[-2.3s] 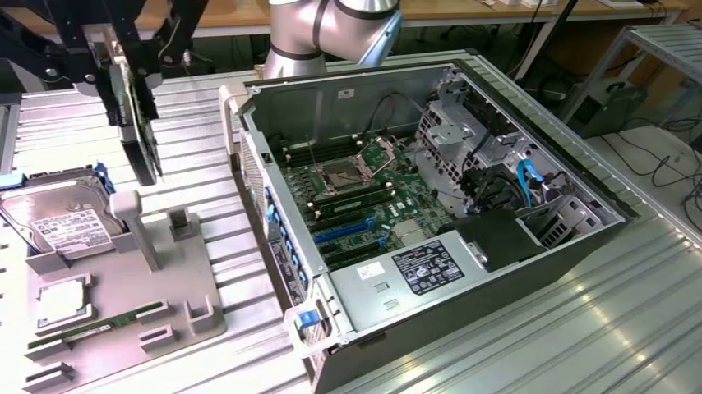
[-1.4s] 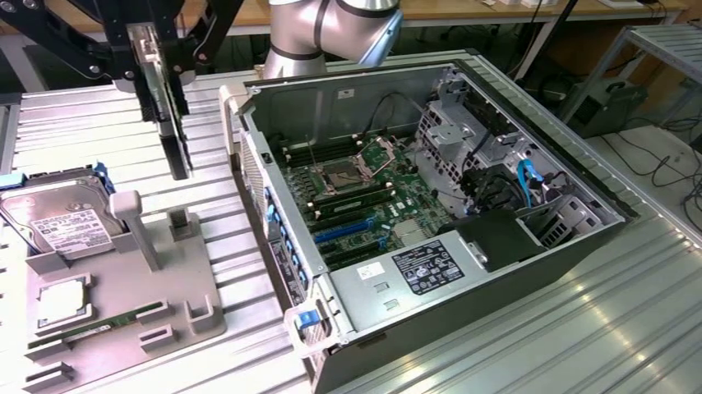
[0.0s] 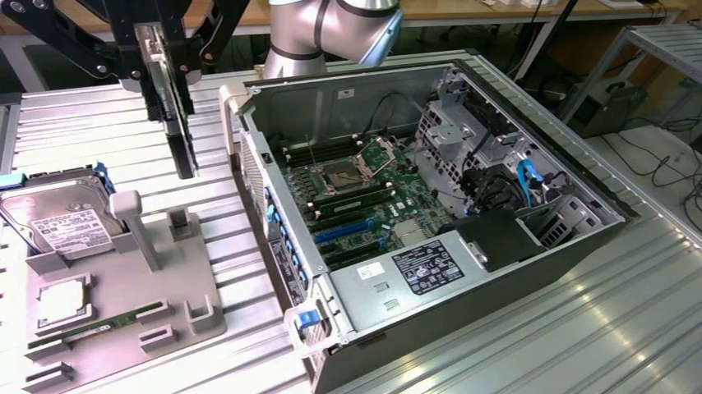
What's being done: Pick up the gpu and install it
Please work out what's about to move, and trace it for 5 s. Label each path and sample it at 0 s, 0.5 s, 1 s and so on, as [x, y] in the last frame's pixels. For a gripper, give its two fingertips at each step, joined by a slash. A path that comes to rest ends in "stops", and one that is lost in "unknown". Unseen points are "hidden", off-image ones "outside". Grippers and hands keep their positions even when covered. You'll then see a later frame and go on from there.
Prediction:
black graphics card: [171, 105] [175, 105] [179, 104] [183, 104] [185, 103] [188, 103] [190, 103] [192, 102] [195, 102] [198, 102] [201, 101]
gripper: [184, 110]/[161, 114] [186, 109]/[164, 114] [191, 109]/[169, 113] [194, 108]/[172, 112] [196, 108]/[174, 112] [199, 108]/[177, 112] [201, 107]/[179, 111] [202, 107]/[181, 111] [205, 107]/[184, 111] stops

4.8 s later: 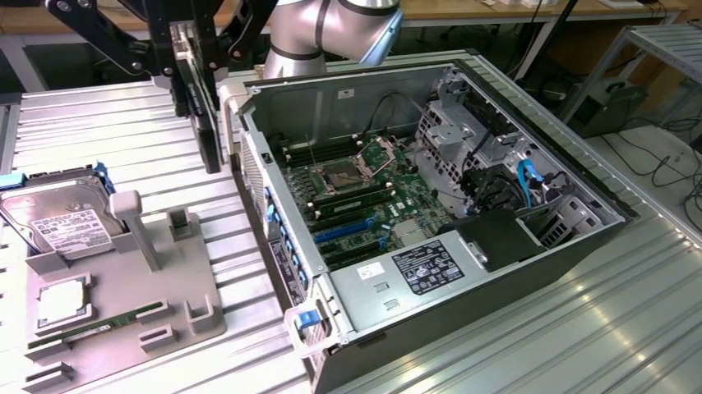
black graphics card: [200, 102] [202, 101] [205, 101] [207, 101] [210, 100] [213, 99] [216, 99] [220, 98] [225, 97] [232, 97] [238, 96]
gripper: [209, 106]/[188, 110] [211, 106]/[190, 110] [213, 106]/[192, 110] [216, 105]/[195, 109] [219, 105]/[198, 109] [221, 104]/[200, 108] [224, 104]/[203, 108] [227, 104]/[207, 107] [232, 103]/[211, 107] [238, 102]/[218, 106] [244, 101]/[224, 105]

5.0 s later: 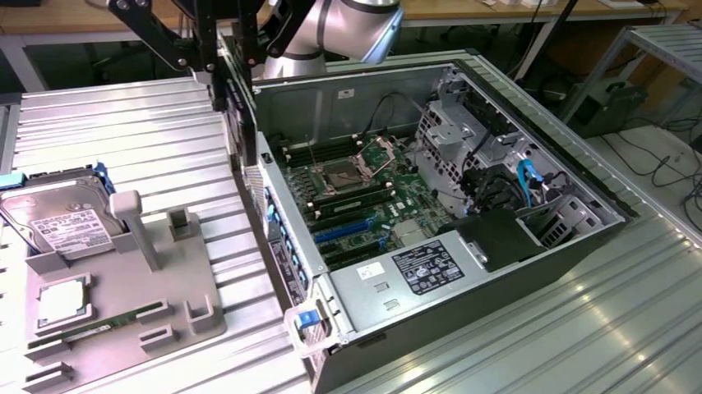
black graphics card: [238, 96] [244, 95] [250, 95] [256, 94] [260, 93] [264, 93] [267, 92] [271, 92] [274, 91] [277, 91] [281, 91]
gripper: [244, 101]/[224, 105] [250, 100]/[230, 104] [254, 100]/[234, 103] [259, 99]/[239, 103] [263, 99]/[244, 102] [266, 98]/[247, 102] [269, 98]/[250, 101] [272, 97]/[252, 101] [274, 97]/[255, 100] [276, 97]/[258, 100] [280, 96]/[262, 99]

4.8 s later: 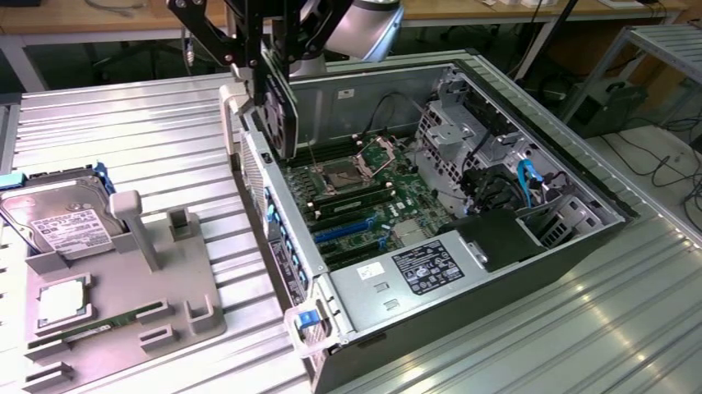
black graphics card: [279, 91] [283, 90] [288, 90] [291, 89] [295, 89] [298, 88] [302, 87] [307, 87] [312, 86] [316, 86] [321, 85]
gripper: [279, 96]/[260, 100] [282, 96]/[264, 99] [287, 95]/[268, 99] [290, 95]/[272, 98] [293, 94]/[275, 98] [297, 94]/[279, 97] [300, 93]/[282, 97] [305, 93]/[287, 96] [309, 92]/[292, 95] [314, 91]/[297, 95] [318, 91]/[301, 94]

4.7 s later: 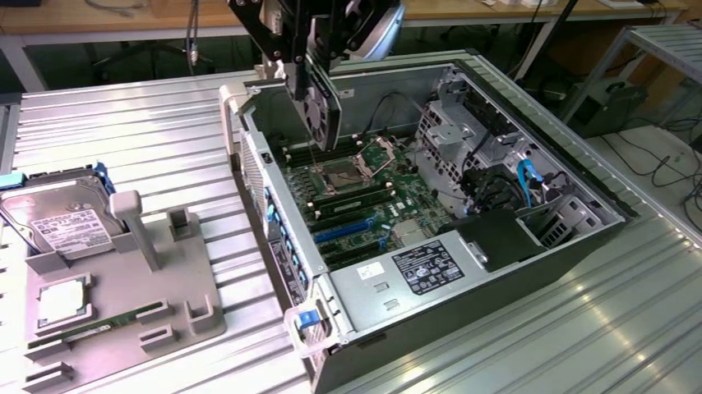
black graphics card: [318, 85] [322, 85] [327, 85] [331, 84] [333, 83] [336, 83] [339, 82] [342, 82] [345, 82] [348, 81] [351, 81]
gripper: [316, 91]/[299, 94] [320, 91]/[303, 94] [324, 90]/[307, 93] [327, 90]/[310, 93] [329, 89]/[312, 92] [332, 89]/[315, 92] [335, 88]/[319, 91] [339, 88]/[323, 91] [341, 88]/[325, 91] stops

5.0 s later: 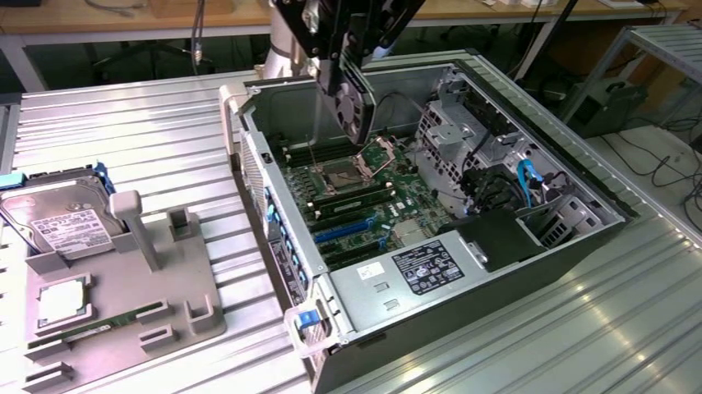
black graphics card: [351, 81] [354, 80] [358, 80] [360, 79] [363, 79] [367, 78] [373, 78] [378, 77] [382, 76] [386, 76] [390, 75]
gripper: [346, 87]/[330, 90] [350, 86]/[334, 89] [352, 86]/[336, 89] [355, 86]/[339, 89] [358, 85]/[342, 88] [362, 85]/[347, 88] [368, 84]/[352, 87] [372, 83]/[357, 86] [377, 83]/[362, 86] [381, 82]/[367, 85] [385, 82]/[370, 84]

